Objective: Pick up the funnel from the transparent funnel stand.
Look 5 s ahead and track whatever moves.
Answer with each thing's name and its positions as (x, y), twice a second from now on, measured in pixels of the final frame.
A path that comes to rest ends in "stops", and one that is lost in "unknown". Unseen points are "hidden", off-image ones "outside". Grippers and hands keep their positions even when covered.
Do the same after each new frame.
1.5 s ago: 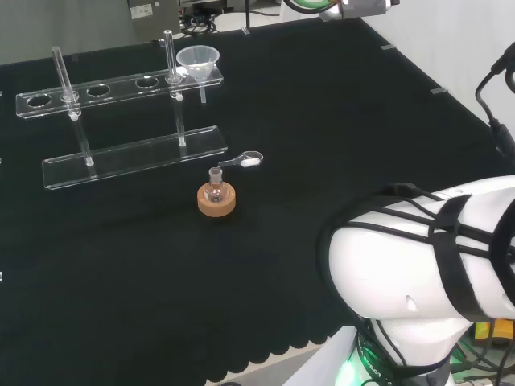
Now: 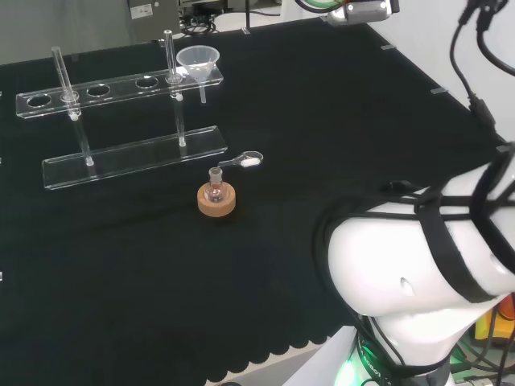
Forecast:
robot's hand: outside outside outside (212, 11) (200, 26) (191, 38) (185, 50) (188, 54) (186, 57) (190, 60) (194, 61)

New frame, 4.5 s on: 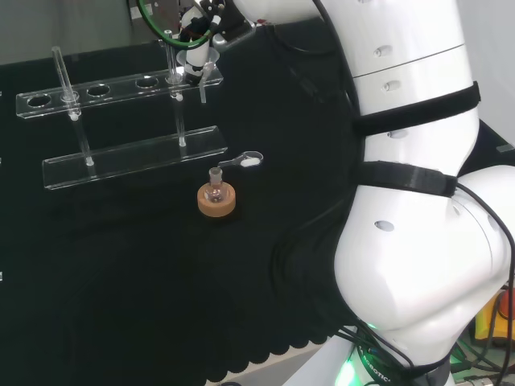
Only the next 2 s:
translucent plastic funnel: (199, 65) (199, 66) (199, 67) (201, 54) (199, 31)
robot's hand: (190, 60) (194, 61) (193, 62) (203, 52) (200, 24)

